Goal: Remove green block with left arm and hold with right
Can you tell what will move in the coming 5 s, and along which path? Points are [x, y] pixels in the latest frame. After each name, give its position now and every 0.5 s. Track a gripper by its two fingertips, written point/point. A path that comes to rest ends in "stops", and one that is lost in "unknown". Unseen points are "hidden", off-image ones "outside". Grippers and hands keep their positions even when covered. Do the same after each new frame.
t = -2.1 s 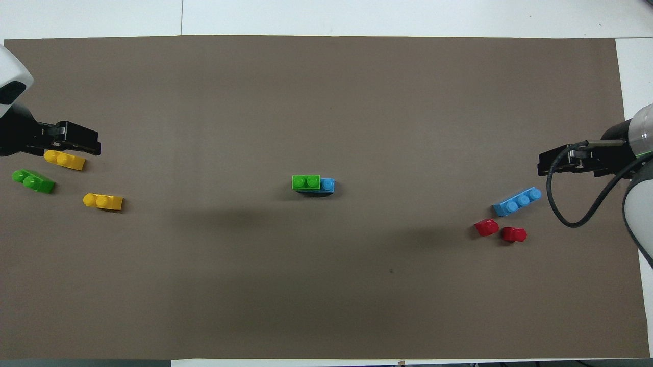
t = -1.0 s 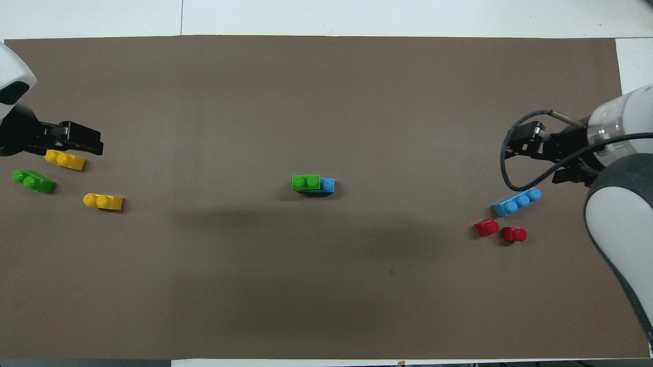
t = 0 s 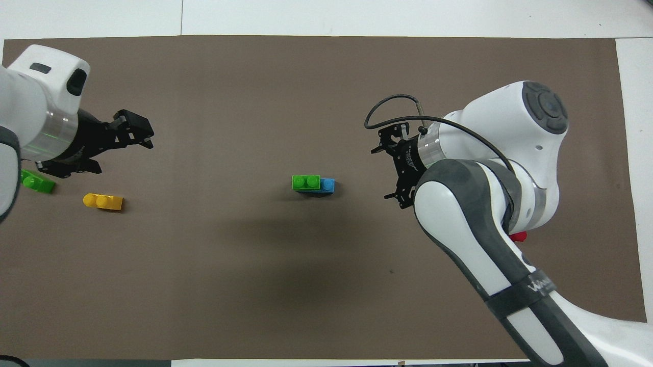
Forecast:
robot's left gripper: [148, 142]/[101, 167] [198, 142]/[176, 186] [235, 158]/[230, 204] [269, 162]/[271, 205] [288, 166]/[294, 206] [295, 168]/[302, 205] [295, 163]/[302, 201] [298, 160]/[305, 197] [299, 161]/[306, 198] [303, 166]/[308, 192] [305, 169]/[307, 182]
robot's right gripper: [387, 194]/[374, 153] [359, 197]/[354, 158] [342, 196]/[339, 159] [336, 199]/[334, 164] [326, 200]/[325, 167] [324, 190]/[324, 176] [329, 185]/[329, 172] stops

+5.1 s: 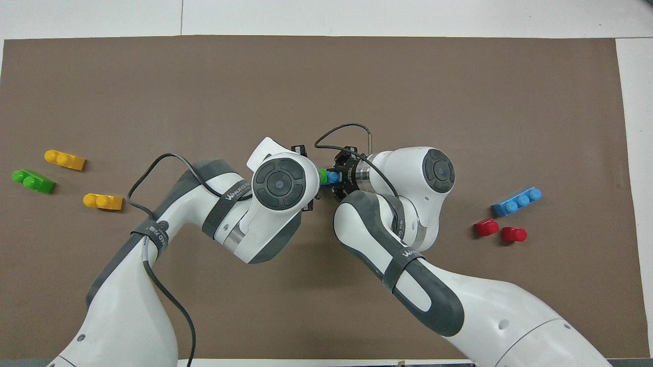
green block: [312, 176] [297, 168] [247, 151] [171, 135] [111, 131] [109, 134] [120, 141] [127, 143] stops
long blue block: [321, 178] [321, 176] [331, 166] [377, 153] [446, 157] [478, 160] [482, 163] [480, 166] stops
robot's left gripper: [305, 168]/[307, 182] [292, 159]/[295, 174] [242, 145]/[244, 161] [163, 124]/[163, 140] [99, 120]/[96, 136] [104, 123]/[98, 136] [120, 130]/[114, 142] [124, 133]/[119, 145] [119, 121]/[108, 151] [104, 103]/[85, 137] [96, 112]/[57, 138]
robot's right gripper: [329, 184]/[330, 171] [329, 182]/[329, 169] [338, 171]/[338, 157] [382, 157]/[380, 144] [459, 160]/[454, 147] [487, 165]/[483, 152] [492, 167]/[489, 154] [488, 171]/[485, 158] [488, 173]/[483, 157] [499, 175]/[485, 139] [564, 173]/[524, 147]

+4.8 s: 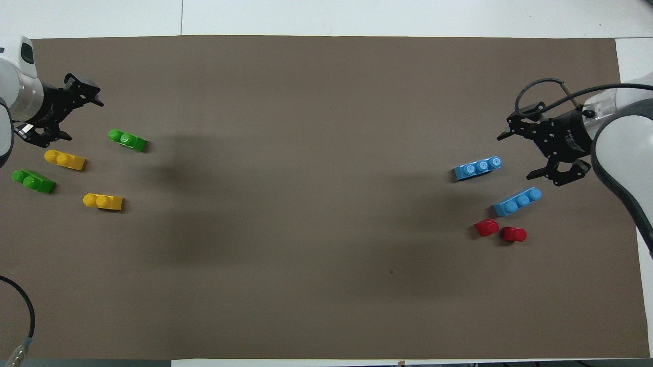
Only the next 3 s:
robot's left gripper: [95, 103]/[66, 134] [98, 124]/[51, 143] [90, 152]/[35, 161] [96, 157]/[43, 162] stops
robot's right gripper: [528, 174]/[501, 139] [596, 172]/[547, 160] [598, 168]/[547, 164] [606, 165]/[553, 164] [608, 178]/[555, 177] stops

